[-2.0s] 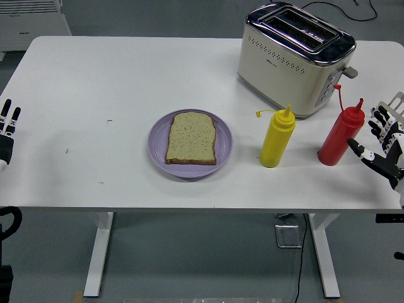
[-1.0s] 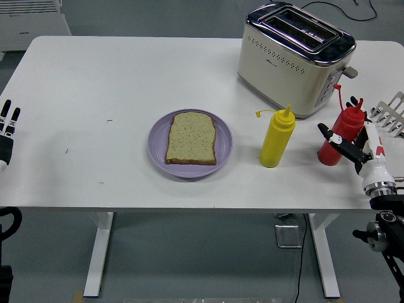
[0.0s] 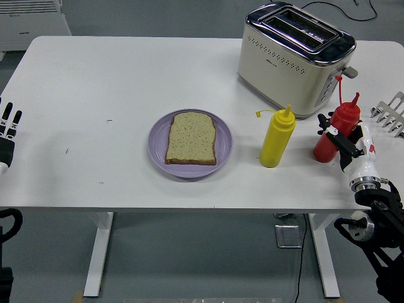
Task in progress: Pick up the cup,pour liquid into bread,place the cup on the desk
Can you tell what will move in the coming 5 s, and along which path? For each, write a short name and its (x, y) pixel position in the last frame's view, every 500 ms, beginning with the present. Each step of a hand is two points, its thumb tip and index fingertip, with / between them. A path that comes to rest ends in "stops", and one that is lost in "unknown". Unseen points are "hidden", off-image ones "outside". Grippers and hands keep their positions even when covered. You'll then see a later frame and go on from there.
red squeeze bottle: (338, 131) (355, 125) (368, 109) (360, 72) (321, 33) (277, 34) (256, 53) (287, 11) (267, 30) (338, 3) (382, 39)
left robot hand: (0, 132)/(10, 104) (0, 132)/(8, 104) (0, 132)/(7, 103) (0, 131)/(5, 103) (0, 132)/(4, 104) (0, 134)/(4, 105) (0, 133)/(3, 104) (0, 133)/(1, 105) (0, 133)/(1, 104) (0, 133)/(3, 105) (0, 134)/(6, 105)
right robot hand: (319, 116)/(330, 114) (336, 107)/(347, 109) (350, 87)/(361, 93) (332, 61)/(343, 59) (289, 39)/(293, 26) (255, 54)/(251, 23) (242, 76)/(234, 37) (266, 36)/(268, 1) (247, 52)/(248, 11) (293, 2)/(309, 0) (361, 13)/(374, 17)

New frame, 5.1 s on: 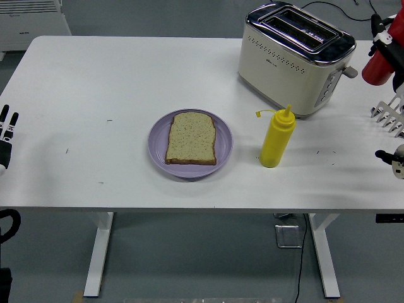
red squeeze bottle: (391, 47) (388, 92) (364, 117) (352, 126) (341, 131) (338, 133) stops
right robot hand: (374, 16)/(387, 20) (377, 64)/(386, 70) (347, 95)/(355, 100) (335, 105)/(343, 110) (326, 110)/(333, 113) (327, 111)/(335, 106) (337, 119)/(359, 98) (362, 120)/(394, 94) outside outside outside

